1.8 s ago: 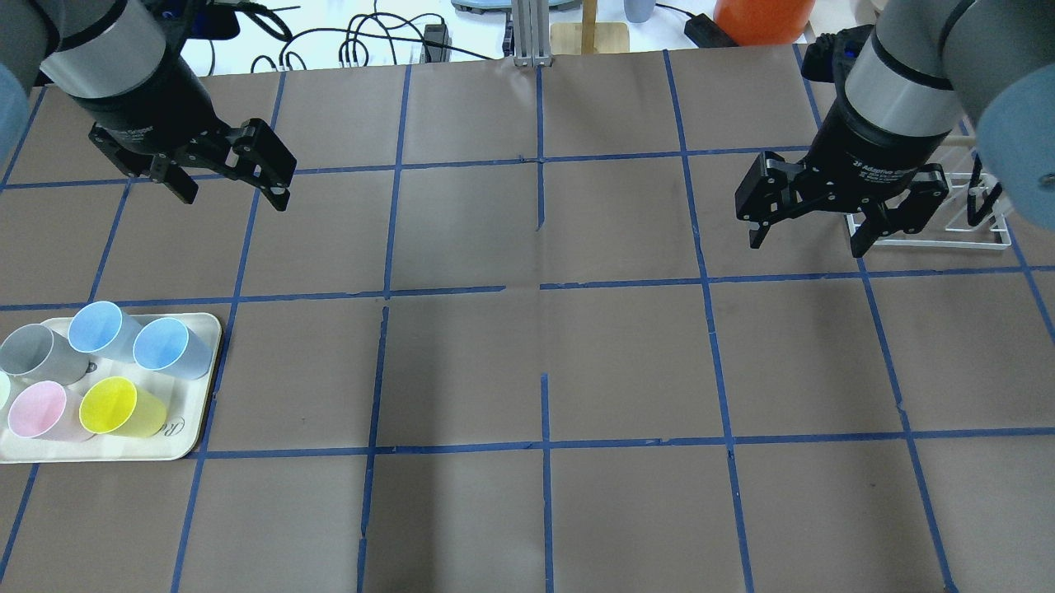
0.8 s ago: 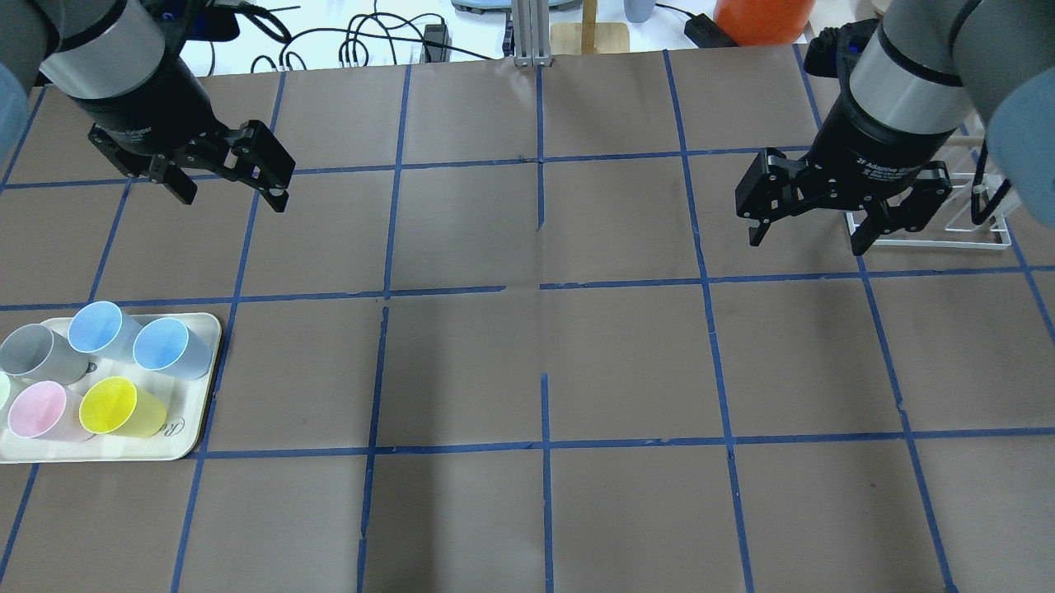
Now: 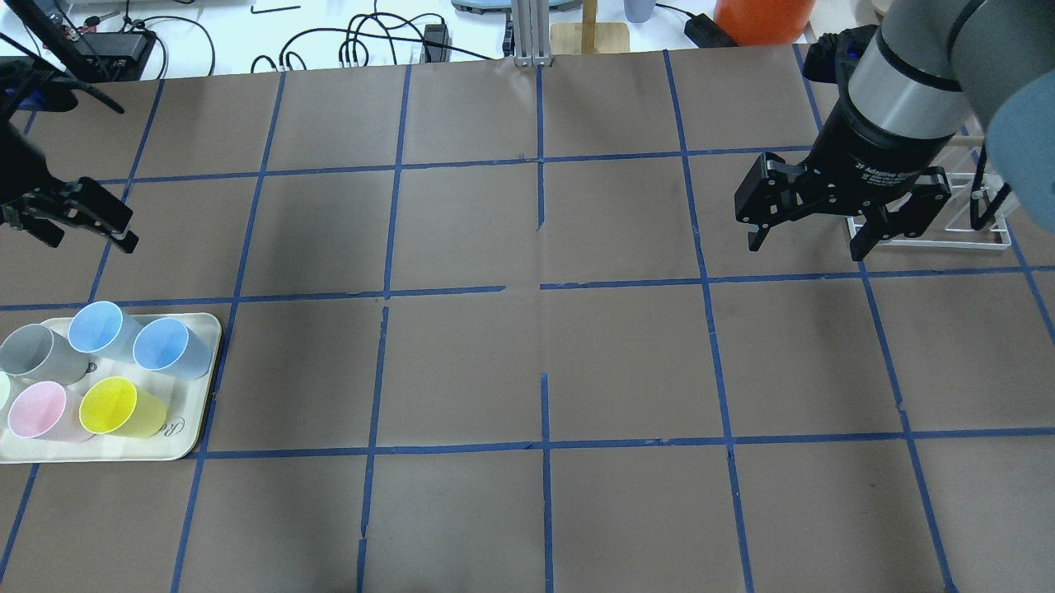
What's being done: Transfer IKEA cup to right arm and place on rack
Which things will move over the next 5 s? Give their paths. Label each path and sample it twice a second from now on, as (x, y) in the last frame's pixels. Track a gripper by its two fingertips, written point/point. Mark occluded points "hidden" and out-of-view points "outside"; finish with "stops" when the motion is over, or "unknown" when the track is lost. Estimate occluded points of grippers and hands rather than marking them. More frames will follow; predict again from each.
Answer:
grey plastic cup: (43, 354) (43, 354) (43, 354) (43, 354) (41, 347) (37, 339) (29, 333) (66, 286) (107, 234) (205, 144) (289, 66)
robot's left gripper: (61, 241)/(131, 247) outside/(33, 299) outside/(8, 332) outside/(40, 335) outside/(45, 343) (16, 343)/(23, 344) (0, 334)/(3, 334) outside (56, 246)/(57, 246) (190, 150)/(191, 149) (265, 77)/(265, 75)
robot's right gripper: (756, 244)/(849, 254) (757, 246)/(850, 256) (757, 247)/(850, 256) (756, 247)/(849, 256) (756, 245)/(849, 255) (756, 244)/(849, 254) (756, 241)/(848, 253) (682, 178)/(749, 239) (632, 56)/(655, 157) (603, 15)/(606, 117) (542, 53)/(546, 148)

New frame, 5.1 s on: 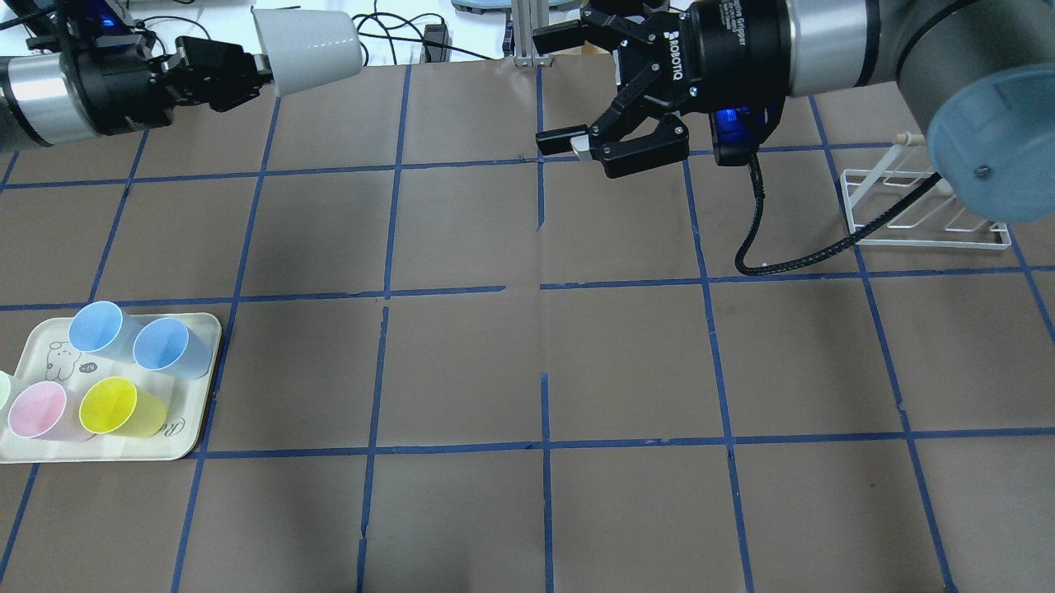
grey plastic cup: (308, 48) (398, 45) (456, 43) (475, 44) (476, 50) (476, 54) (477, 49) (485, 41) (516, 31) (580, 30) (643, 30)
robot's left gripper: (297, 66)/(297, 64) (395, 77)/(394, 75) (456, 73)/(456, 70) (468, 77)/(467, 75) (470, 89)/(470, 87) (470, 91)/(470, 87) (467, 110)/(461, 65) (459, 120)/(448, 54) (453, 116)/(442, 47) (447, 117)/(436, 47) (423, 178)/(439, 128)
robot's right gripper: (537, 50)/(540, 143) (534, 25)/(533, 110) (535, 19)/(533, 97) (535, 11)/(530, 87) (518, 8)/(514, 85) (507, 16)/(503, 77) (507, 15)/(503, 72) (515, 17)/(511, 73) outside/(542, 52) outside/(606, 31) outside/(669, 47)

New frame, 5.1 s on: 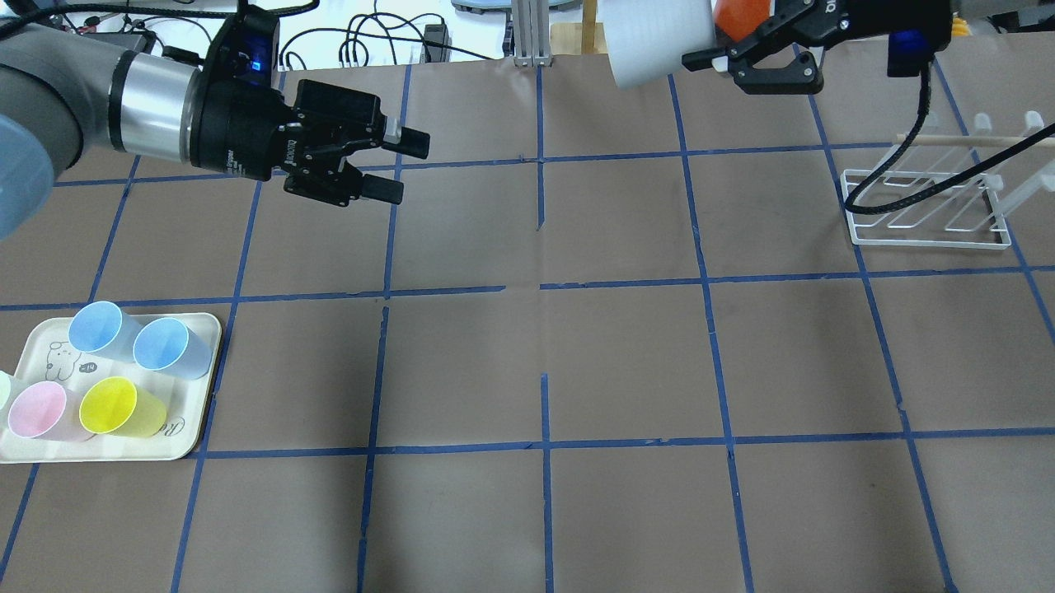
grey plastic cup: (659, 30) (763, 97) (851, 102) (911, 67) (937, 48) (939, 51) (940, 55) (940, 62) (936, 75) (931, 85) (926, 91)
robot's left gripper: (404, 194)/(430, 152) (309, 221)/(364, 209) (254, 202)/(325, 209) (256, 182)/(336, 195) (264, 188)/(345, 201) (246, 186)/(330, 198) stops
robot's right gripper: outside/(684, 60) (744, 72)/(773, 127) (848, 72)/(903, 95) (886, 40)/(944, 50) (939, 18)/(995, 29) (946, 19)/(996, 34) (933, 27)/(980, 42) (927, 38)/(973, 53) (924, 53)/(969, 67) (921, 61)/(966, 76) (918, 64)/(962, 79)

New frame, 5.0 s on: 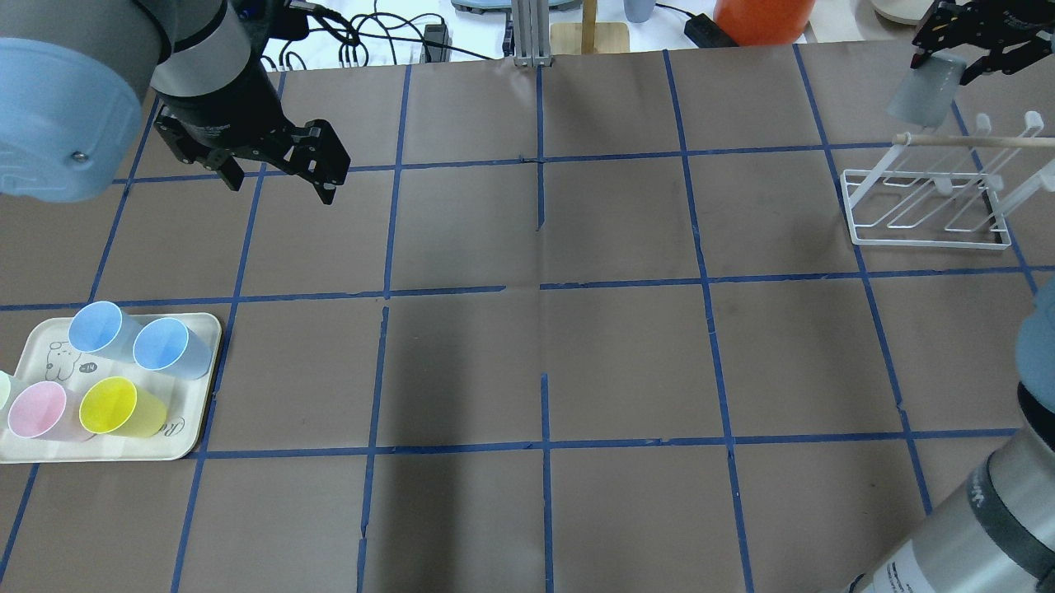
grey plastic cup: (926, 91) (930, 88) (929, 91) (927, 94) (925, 97) (923, 99) (926, 118) stops
robot's right gripper: (918, 64)/(962, 79) (921, 60)/(965, 75) (921, 65)/(965, 80) (918, 67)/(962, 82) (916, 70)/(960, 84) (916, 72)/(959, 86) (909, 79)/(959, 96) (917, 72)/(983, 92) (955, 50)/(1037, 65) (930, 38)/(1024, 51) (818, 83)/(916, 93)

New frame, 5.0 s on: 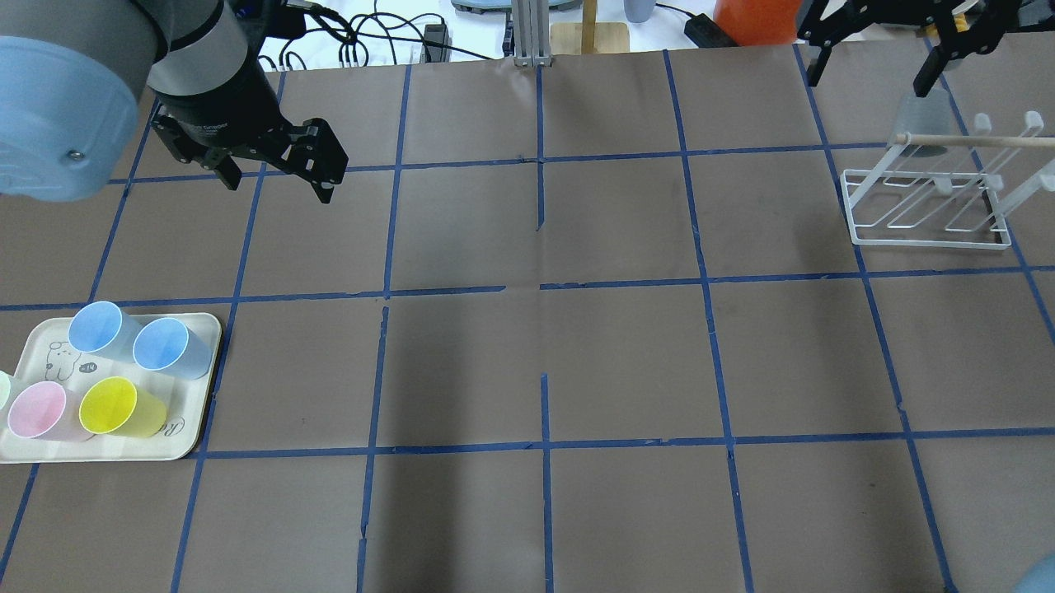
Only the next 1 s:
robot's left gripper: (241, 184)/(326, 196) (241, 183)/(325, 194) (216, 172)/(302, 179)
robot's right gripper: (819, 81)/(918, 91) (787, 166)/(884, 178) (752, 201)/(849, 208)

